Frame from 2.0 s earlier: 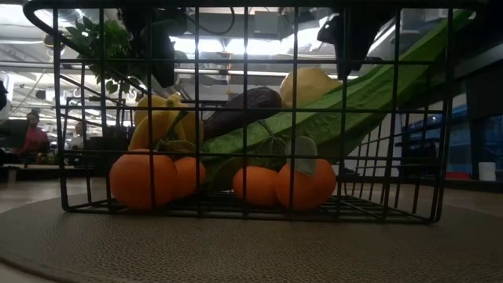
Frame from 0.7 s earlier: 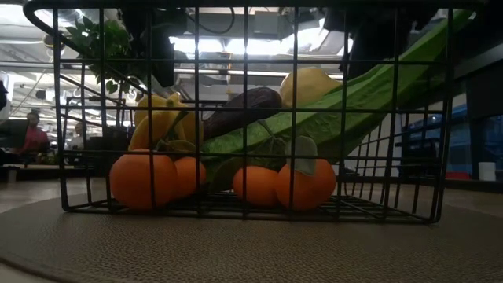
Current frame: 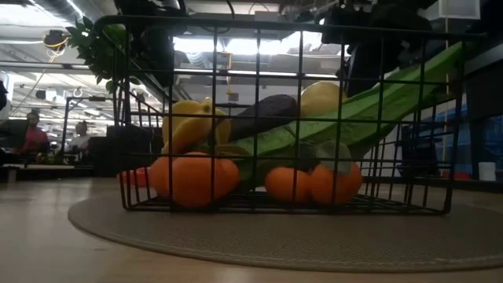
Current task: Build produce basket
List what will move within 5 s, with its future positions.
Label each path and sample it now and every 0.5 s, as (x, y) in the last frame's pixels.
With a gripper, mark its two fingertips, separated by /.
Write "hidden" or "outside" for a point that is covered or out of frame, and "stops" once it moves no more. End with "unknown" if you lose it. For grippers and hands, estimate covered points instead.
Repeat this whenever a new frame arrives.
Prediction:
pale yellow pear: (322, 103) (344, 136) (352, 149) (358, 150) stops
left gripper: (162, 86)/(171, 86) (162, 86)/(171, 86) (162, 86)/(171, 86) (162, 86)/(171, 86) (176, 83)/(199, 83) (194, 91)/(229, 90) (202, 117)/(237, 113) (210, 141)/(245, 135) (212, 160)/(238, 156) (216, 161)/(229, 159) (215, 153)/(227, 151)
right gripper: (348, 112)/(363, 110) (352, 113)/(365, 112) (353, 113)/(365, 111) (334, 108)/(346, 107) (326, 93)/(336, 90) (331, 78)/(340, 75) (336, 73)/(345, 71) (340, 69)/(349, 68) stops

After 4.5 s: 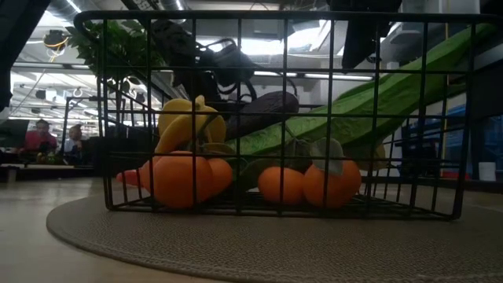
dark grape bunch: hidden hidden hidden (214, 127) (225, 70) (221, 50) (197, 76) (182, 81) (182, 81) stops
left gripper: (216, 161)/(229, 159) (215, 153)/(227, 151) (214, 145)/(225, 143) (211, 105)/(222, 103) (220, 45)/(231, 45) (215, 20)/(227, 20) (200, 35)/(214, 35) outside (138, 64)/(166, 59) (140, 69)/(166, 64) (142, 73)/(166, 68)

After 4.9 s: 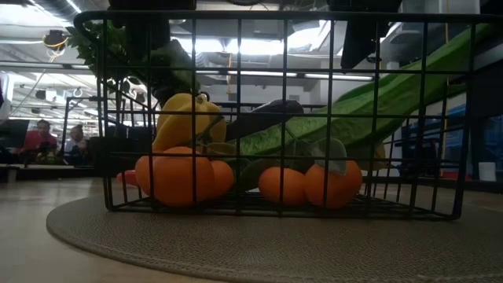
black wire basket: (284, 115) (294, 113) (304, 112) (311, 111) (309, 111) (309, 111) (309, 111) (309, 111) (309, 111) (306, 112) (303, 113)
pale yellow pear: (362, 151) (369, 151) (376, 151) (381, 152) (379, 152) stops
dark grape bunch: (178, 85) (190, 83) (202, 80) (214, 77) (218, 70) (202, 72) (203, 74) (200, 76) (201, 78) (204, 84) (203, 84)
yellow banana bunch: (189, 127) (199, 127) (209, 127) (217, 126) (218, 126) (214, 126) (214, 126) (214, 126) (214, 127) (213, 130) (213, 131)
left gripper: (141, 72)/(165, 68) (146, 73)/(170, 68) (150, 74)/(174, 69) (154, 74)/(179, 69) (159, 68)/(182, 62) (161, 53)/(181, 45) (164, 53)/(184, 45) (173, 45)/(194, 34) (179, 50)/(208, 32) (183, 56)/(210, 47) outside

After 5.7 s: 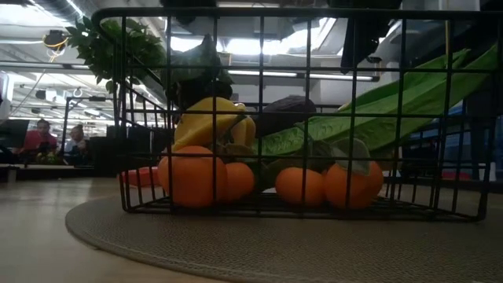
dark grape bunch: (201, 83) (199, 84) (193, 85) (208, 67) (263, 34) (300, 40) (289, 92) (302, 133) (310, 138) stops
left gripper: (181, 28)/(200, 16) (173, 55)/(202, 55) (181, 88)/(205, 85) (195, 63)/(214, 61) outside (297, 12)/(313, 9) (259, 10)/(307, 6) (227, 9)/(258, 3) (155, 58)/(178, 56) (146, 124)/(169, 122) (151, 165)/(173, 162)

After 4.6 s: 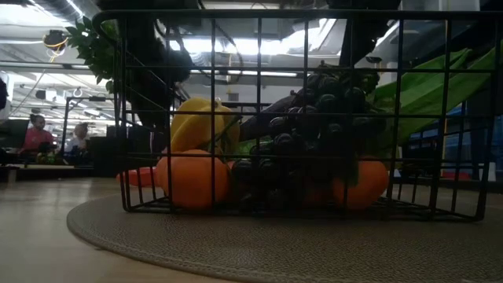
orange carrot: (157, 176) (157, 176) (155, 176) (155, 176) (153, 176) (154, 166) (202, 115) (248, 44) (252, 50) (266, 95) (272, 102)
left gripper: (148, 138)/(171, 135) (152, 171)/(173, 169) (153, 178)/(171, 176) (155, 180)/(170, 178) (157, 181)/(168, 179) (156, 173)/(167, 170) (192, 125)/(203, 123) (228, 61)/(237, 63) (235, 47)/(246, 53) (233, 70)/(244, 77) (203, 88)/(211, 89)

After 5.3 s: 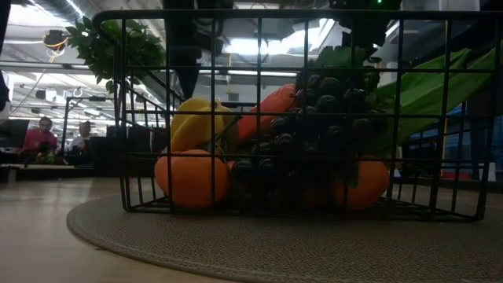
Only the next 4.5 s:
left gripper: (185, 98)/(192, 97) (180, 131)/(201, 129) (180, 153)/(206, 151) (181, 160)/(207, 158) (181, 162)/(206, 160) (181, 164)/(204, 161) (181, 165)/(203, 162) (181, 162)/(202, 160) (178, 144)/(199, 142) (177, 124)/(198, 122)

